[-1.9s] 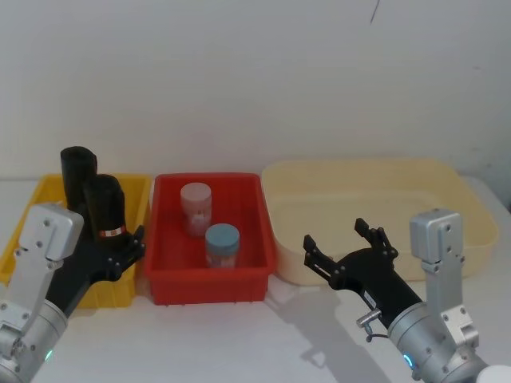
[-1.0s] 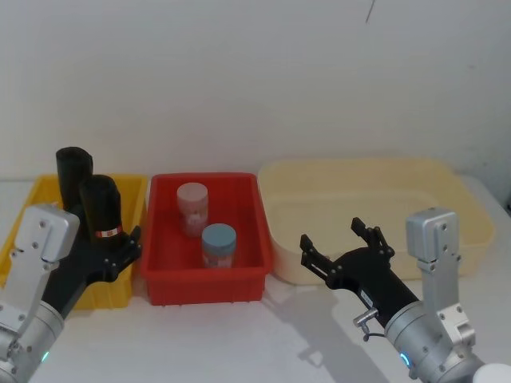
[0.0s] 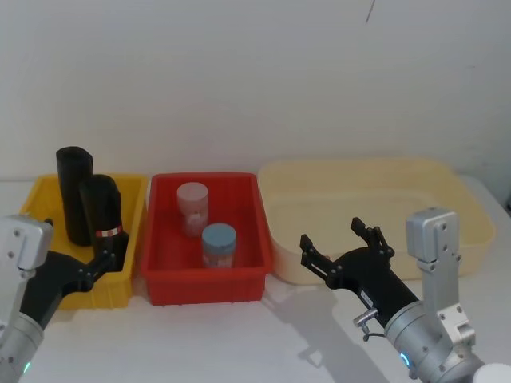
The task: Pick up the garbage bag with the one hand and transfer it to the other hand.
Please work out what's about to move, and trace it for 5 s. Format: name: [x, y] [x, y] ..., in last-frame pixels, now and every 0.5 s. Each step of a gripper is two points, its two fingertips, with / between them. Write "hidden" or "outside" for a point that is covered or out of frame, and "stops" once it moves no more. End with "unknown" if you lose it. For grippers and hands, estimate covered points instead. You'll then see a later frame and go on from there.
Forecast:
black garbage bag roll: [105, 223] [105, 223] [105, 223] [105, 223] [110, 218] [122, 209] [155, 182] [187, 156] [217, 152] [247, 156] [280, 164]
robot's left gripper: [57, 219]/[114, 238] [66, 212]/[121, 229] [77, 204]/[129, 220] [94, 199]/[140, 215] [109, 194]/[136, 204] [112, 180]/[135, 189] [132, 142]/[154, 155] [187, 122]/[207, 137] [223, 120]/[242, 135] [250, 127]/[268, 142] [283, 134]/[300, 149]

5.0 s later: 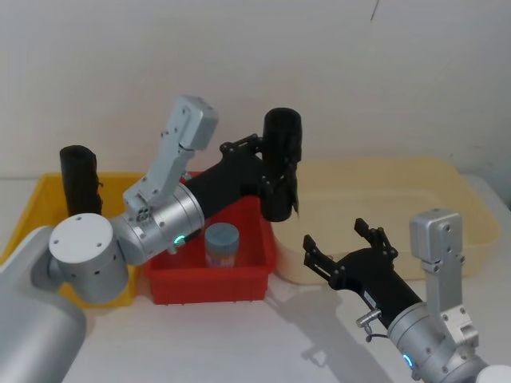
black garbage bag roll: [280, 164] [284, 167] [288, 170] [289, 171] [289, 171] [289, 171] [289, 171] [289, 171] [292, 171] [301, 164] [325, 154]
robot's left gripper: [283, 134]/[300, 149] [292, 138]/[309, 152] [293, 140]/[311, 154] [294, 141]/[312, 155] [294, 141]/[312, 154] [294, 141]/[312, 154] [294, 141]/[312, 154] [294, 141]/[312, 154] [294, 141]/[312, 154] [287, 135]/[320, 160] [283, 133]/[323, 164]
robot's right gripper: [304, 235]/[353, 218] [304, 235]/[353, 218] [303, 235]/[353, 218] [286, 228]/[336, 210] [272, 223]/[321, 206] [262, 211]/[311, 195] [252, 202]/[301, 186] [249, 198]/[293, 184] [265, 193]/[290, 186] [272, 187]/[296, 183] [289, 175]/[313, 173]

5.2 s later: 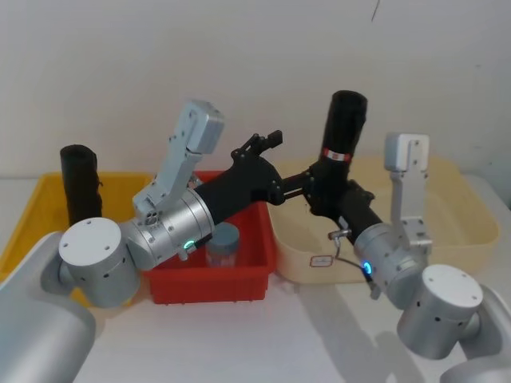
black garbage bag roll: [337, 150] [382, 145] [380, 204] [410, 232] stops
robot's left gripper: [283, 133]/[323, 164] [283, 133]/[323, 164] [283, 133]/[323, 164] [283, 133]/[323, 164] [279, 133]/[319, 164] [235, 133]/[280, 162] [162, 155]/[212, 180] [124, 177]/[177, 199] [112, 184]/[166, 205] [109, 186]/[163, 207] [108, 187]/[162, 207]
robot's right gripper: [306, 171]/[330, 170] [353, 162]/[377, 163] [371, 158]/[413, 162] [381, 138]/[430, 139] [374, 128]/[425, 125] [337, 159]/[386, 152] [307, 181]/[355, 171] [286, 188]/[334, 176] [247, 209]/[294, 191] [213, 233]/[259, 209] [204, 240]/[250, 216]

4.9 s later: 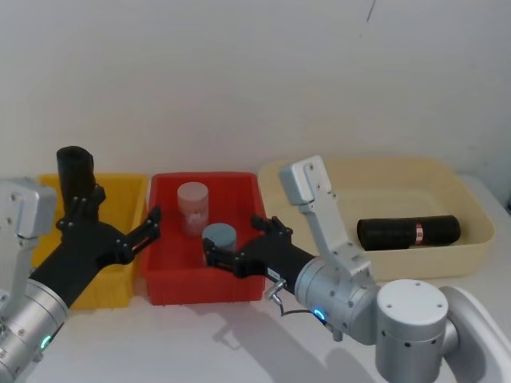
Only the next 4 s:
jar with blue lid: [220, 247] [220, 247] [220, 247] [220, 247] [220, 247] [220, 247] [220, 247] [221, 237] [252, 178]
robot's right gripper: [205, 240]/[250, 215] [199, 245]/[244, 221] [191, 247]/[235, 224] [190, 241]/[234, 219] [193, 235]/[237, 214] [192, 238]/[235, 217] [200, 236]/[228, 222] [204, 222]/[233, 210] [241, 154]/[271, 148]

